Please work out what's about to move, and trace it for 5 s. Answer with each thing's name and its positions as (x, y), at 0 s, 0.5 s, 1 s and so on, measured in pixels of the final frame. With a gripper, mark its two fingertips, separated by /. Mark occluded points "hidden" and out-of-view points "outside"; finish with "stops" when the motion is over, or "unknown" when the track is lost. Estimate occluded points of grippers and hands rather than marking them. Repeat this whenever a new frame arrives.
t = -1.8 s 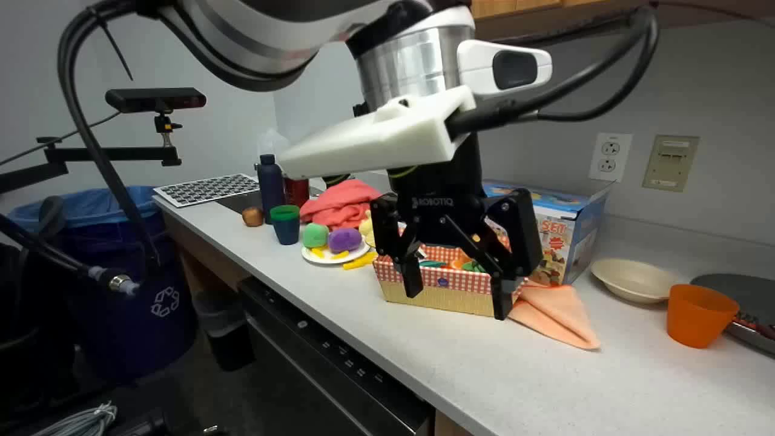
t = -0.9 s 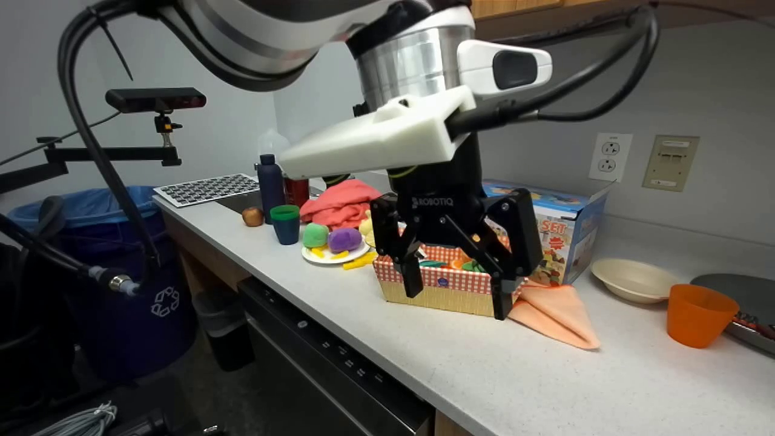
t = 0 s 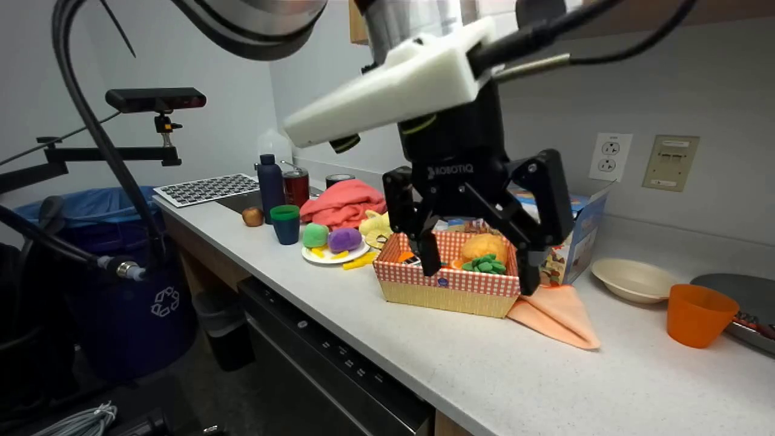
black two-finger gripper: (432, 272)/(528, 294) (472, 217)/(619, 235) (504, 181)/(687, 183) (534, 149)/(750, 136) outside outside outside outside outside outside outside

